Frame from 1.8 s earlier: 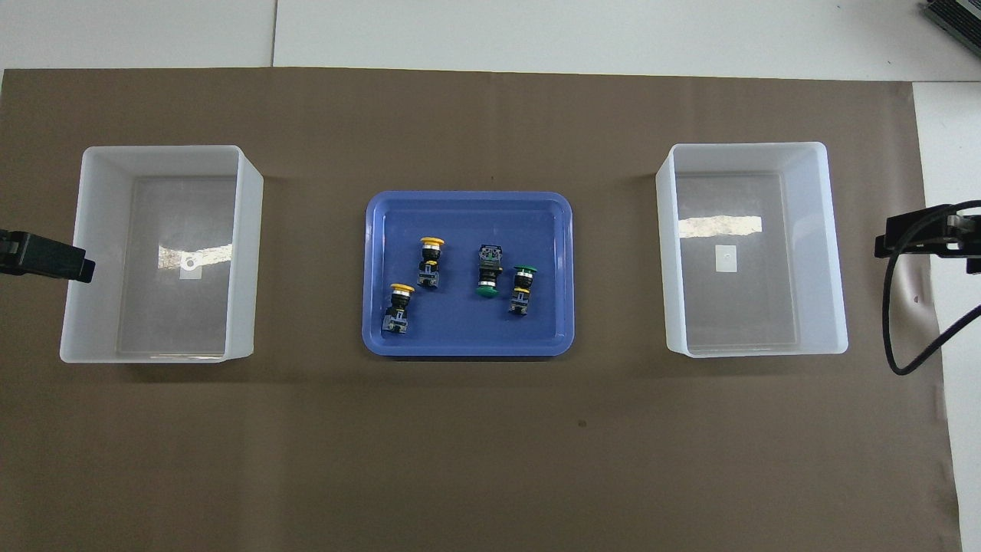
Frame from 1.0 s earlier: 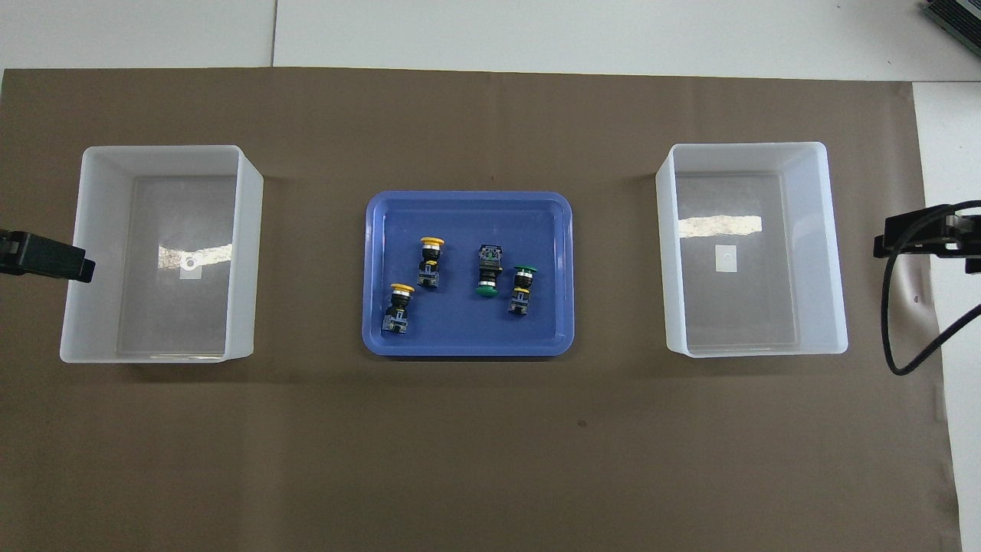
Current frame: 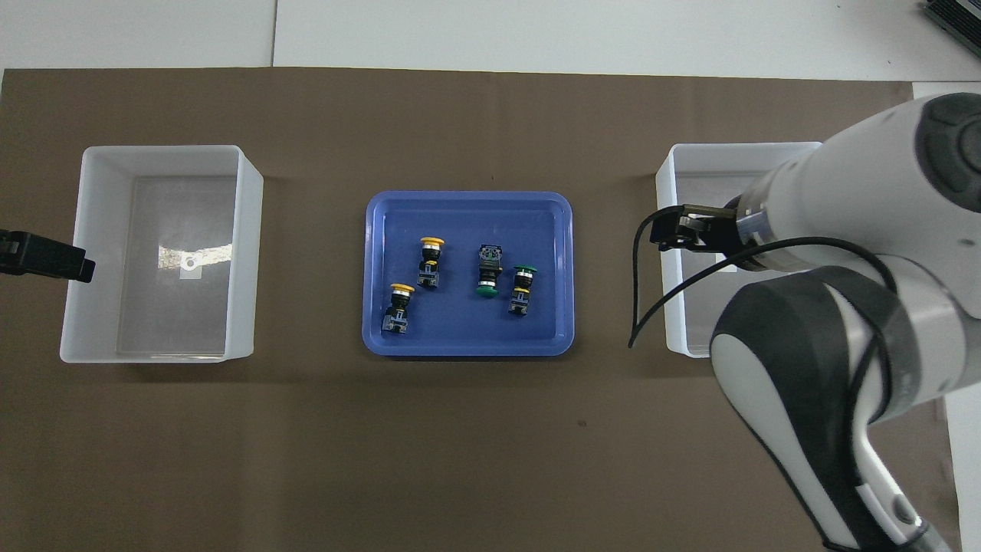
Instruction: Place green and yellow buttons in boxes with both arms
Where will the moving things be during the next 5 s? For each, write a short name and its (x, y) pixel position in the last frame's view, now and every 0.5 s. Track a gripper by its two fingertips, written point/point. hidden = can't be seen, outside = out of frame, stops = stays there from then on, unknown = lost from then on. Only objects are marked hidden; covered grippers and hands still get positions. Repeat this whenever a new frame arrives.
green button: (521, 290) (521, 290) (521, 290) (521, 290) (521, 290) (521, 290) (545, 267) (643, 227) (733, 220) (758, 233) (753, 240)
robot's left gripper: (82, 270)/outside (82, 270)/outside (82, 270)/outside (82, 270)/outside (82, 270)/outside (82, 270)/outside (82, 270)/outside (82, 270)/outside (137, 275)/(51, 256) (278, 302)/(203, 284) (379, 304)/(317, 291)
robot's right gripper: (742, 256)/(670, 242) (597, 269)/(539, 257) (568, 288)/(513, 278) (558, 299)/(504, 292) (542, 304)/(502, 299) (538, 304)/(508, 300) (537, 291)/(519, 288) (648, 240)/(626, 236) (756, 237)/(735, 237) (767, 248)/(748, 249) (771, 248)/(734, 248)

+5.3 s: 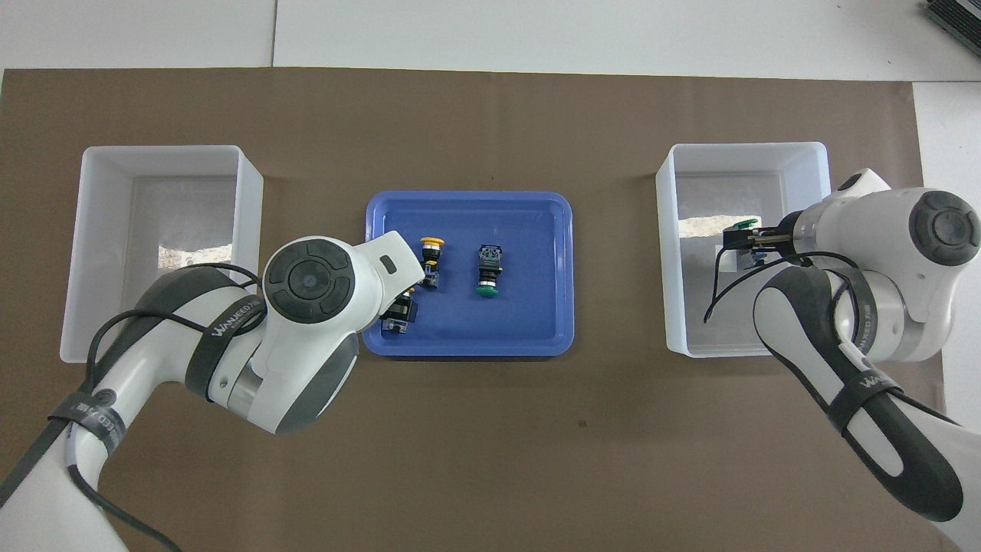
green button: (489, 270) (489, 270) (489, 270) (489, 270) (489, 270) (489, 270) hidden hidden hidden (564, 227) (641, 225)
yellow button: (398, 308) hidden hidden hidden hidden hidden (150, 207) (149, 209) (151, 215) (159, 223) (159, 220)
robot's left gripper: (392, 307)/(333, 295) (416, 316)/(363, 304) (414, 320)/(382, 313) (406, 320)/(387, 316) (362, 294)/(340, 292) (256, 250)/(233, 248) (167, 222)/(144, 218) (155, 217)/(134, 214) (163, 223)/(142, 221) (171, 234)/(148, 231) (170, 215)/(114, 207)
robot's right gripper: (783, 239)/(729, 240) (781, 224)/(720, 221) (713, 236)/(651, 226) (648, 249)/(589, 234) (576, 249)/(520, 230) (517, 264)/(464, 254) (515, 263)/(464, 261) (506, 268)/(477, 268) (507, 263)/(484, 262) (633, 209)/(605, 210) (743, 216)/(717, 219)

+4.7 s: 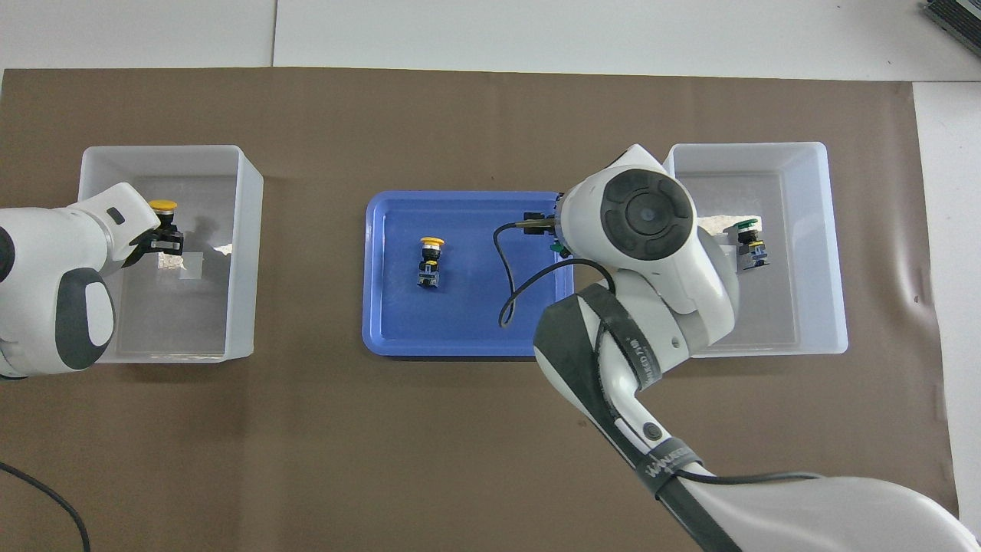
green button: (564, 227) (685, 224) (733, 241) (724, 264) stops
yellow button: (431, 262) (431, 262) (431, 262) (431, 262) (431, 262) hidden hidden hidden (344, 228) (238, 196) (189, 188)
robot's left gripper: (172, 227)/(135, 222) (164, 213)/(104, 205) (184, 219)/(118, 204) (305, 235)/(241, 221) (407, 262)/(348, 254) (446, 265)/(392, 263) (454, 270)/(408, 272) (435, 261)/(417, 263) (324, 231)/(302, 234) (200, 190)/(177, 191) (181, 203)/(159, 203)
robot's right gripper: (684, 201)/(656, 203) (747, 229)/(722, 233) (739, 257)/(715, 261) (751, 256)/(708, 263) (780, 229)/(719, 229) (866, 224)/(789, 216) (971, 256)/(879, 239) (966, 269)/(877, 250) stops

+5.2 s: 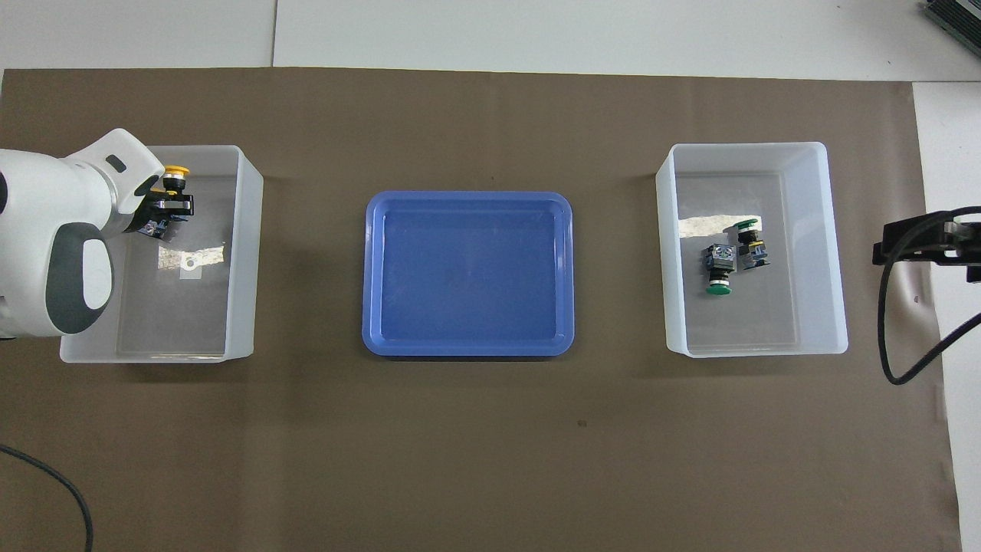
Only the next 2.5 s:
yellow button: (173, 193) (192, 206) stops
robot's left gripper: (190, 213)/(170, 213) (209, 214)/(169, 215) (191, 198)/(129, 198) (152, 235)/(76, 232) (132, 250)/(47, 246) (131, 250)/(47, 248)

